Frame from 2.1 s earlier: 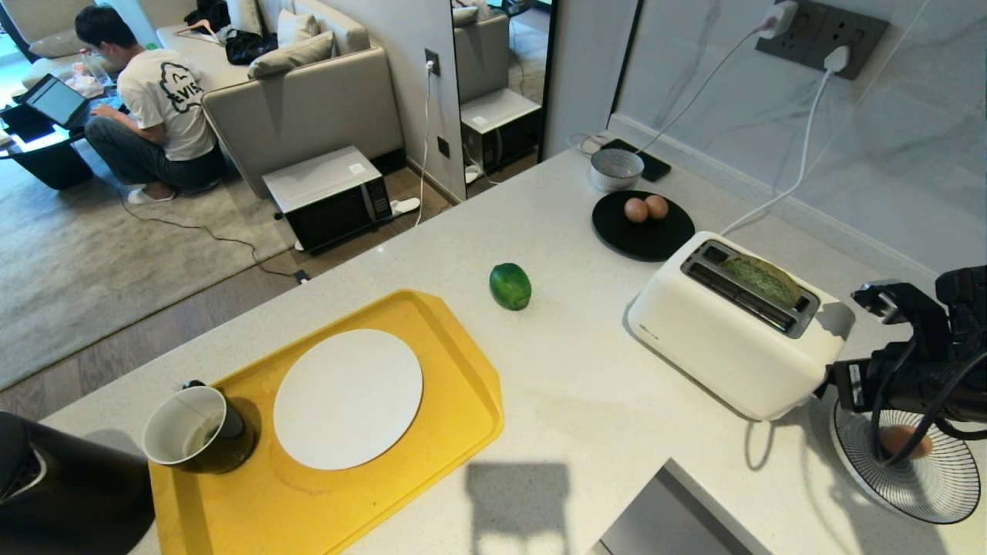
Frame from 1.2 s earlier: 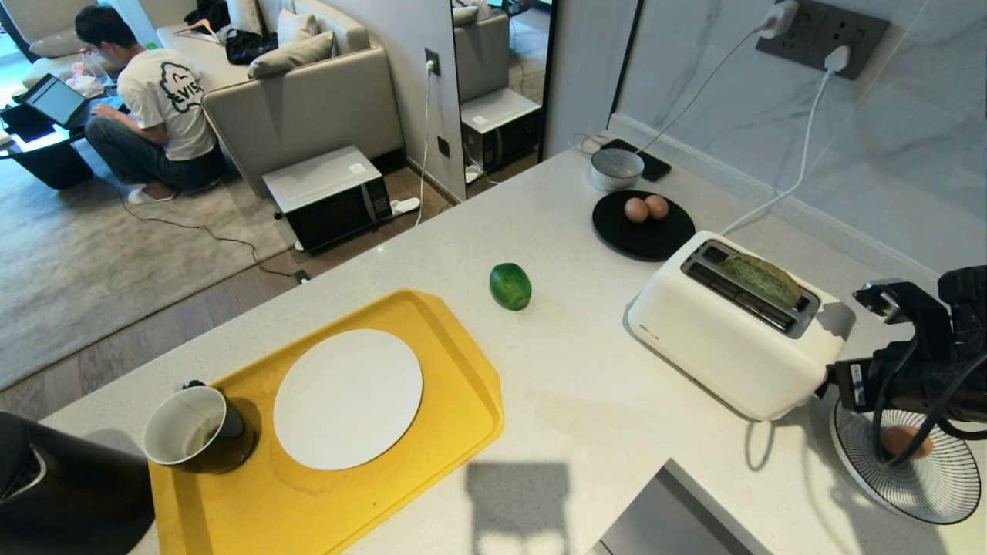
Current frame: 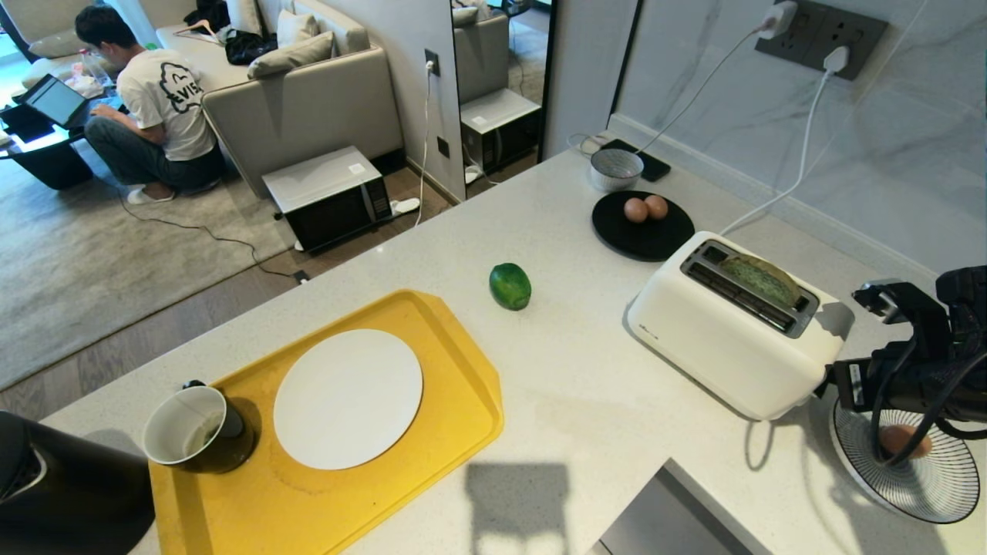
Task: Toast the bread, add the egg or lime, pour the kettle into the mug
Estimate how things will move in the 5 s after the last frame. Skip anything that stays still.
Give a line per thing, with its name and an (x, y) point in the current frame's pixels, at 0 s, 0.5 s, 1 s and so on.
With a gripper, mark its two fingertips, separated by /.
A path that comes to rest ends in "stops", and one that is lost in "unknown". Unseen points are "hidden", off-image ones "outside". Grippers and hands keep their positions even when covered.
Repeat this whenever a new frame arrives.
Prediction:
green bread slice: (748, 302) (748, 302) (750, 299) (761, 286) stops
robot's right gripper: (819, 381)/(820, 381) (819, 381)/(820, 381) (821, 380)/(822, 379) (841, 361)/(843, 361) (886, 325)/(888, 325) (910, 282)/(912, 282) (866, 283)/(914, 271) (809, 290)/(872, 260) (768, 290)/(833, 256) (753, 290)/(819, 257) (773, 280)/(800, 267)

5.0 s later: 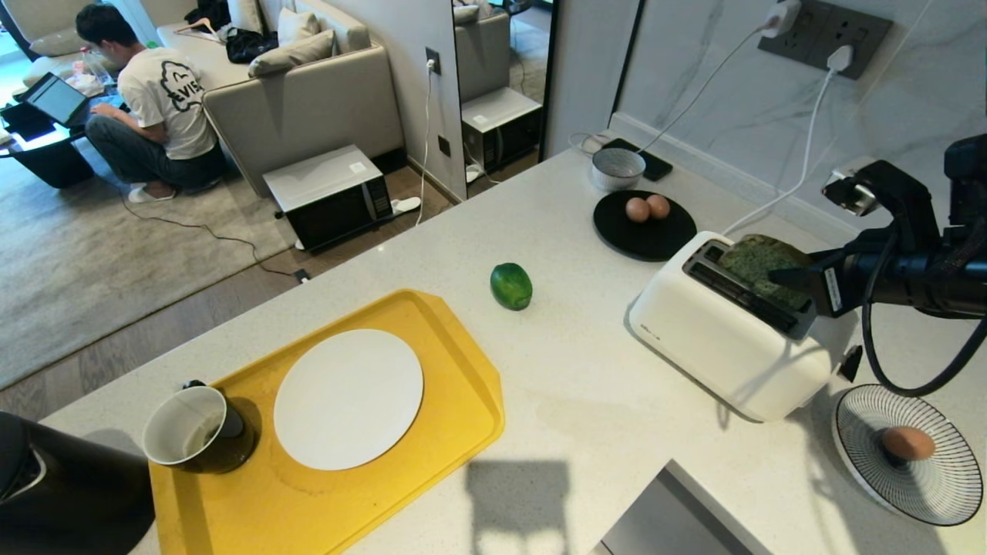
green bread slice: (767, 281) (819, 262) (876, 241) (942, 215) (967, 195) (965, 199) (961, 212) (953, 222) (942, 231) (934, 238) (938, 244)
robot's right gripper: (773, 280)/(800, 267) (824, 270)/(826, 269) (961, 227)/(965, 225) outside outside outside outside outside outside outside outside

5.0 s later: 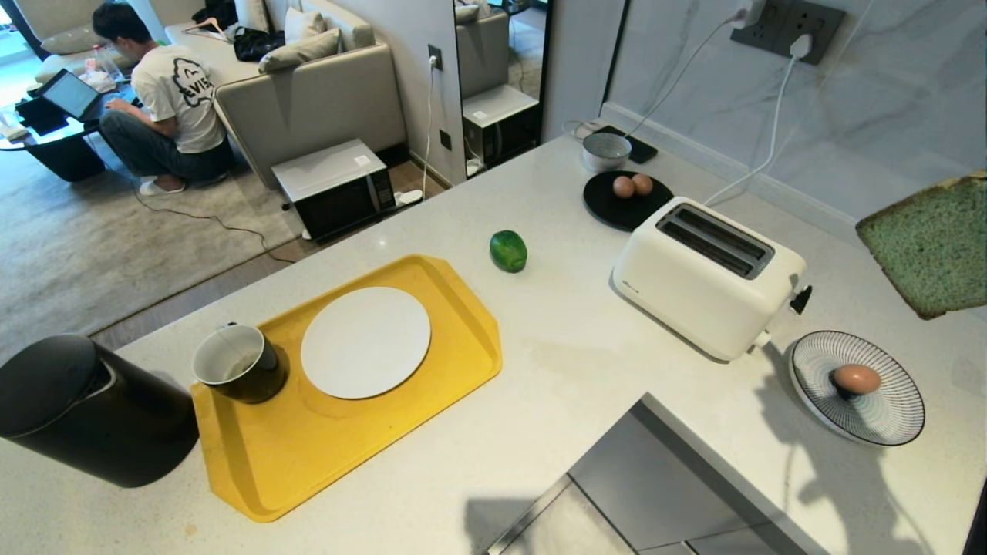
green bread slice: (938, 244) (929, 245) (921, 246) (905, 247) (784, 256) (676, 283) (616, 312) (592, 317) (571, 311) (570, 309) (584, 322)
robot's right gripper: outside outside outside outside (842, 235)/(845, 234) (696, 270)/(699, 270) (629, 303)/(631, 303) (601, 315)/(603, 315) (588, 295)/(591, 295) (585, 295)/(587, 295) (615, 309)/(617, 309)

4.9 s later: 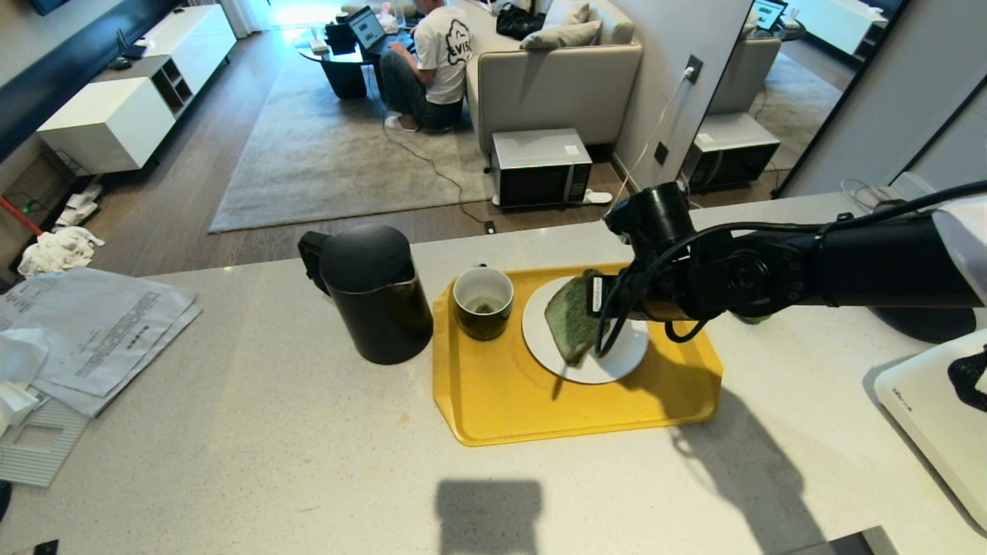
green bread slice: (577, 319) (603, 328) (619, 337) stops
robot's right gripper: (606, 307)/(608, 307) (643, 321)/(645, 321) (660, 337)/(662, 337) (650, 337)/(667, 336) (634, 333)/(683, 331) (650, 318)/(718, 314) (790, 288)/(818, 285) outside outside outside outside

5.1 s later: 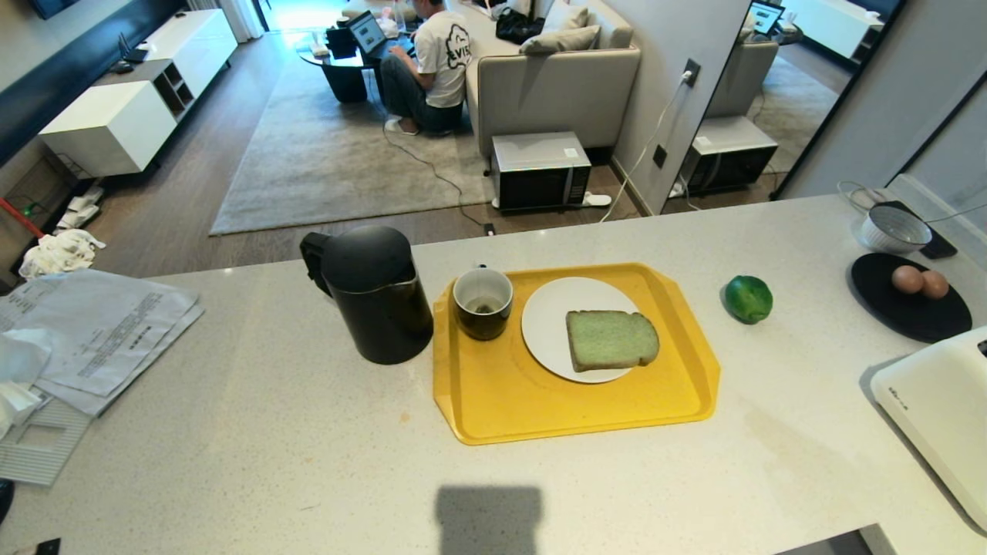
green bread slice: (612, 339) (612, 339) (612, 339) (612, 339) (612, 339) (612, 339) (613, 337) (614, 336) (614, 336) (561, 335) (488, 333)

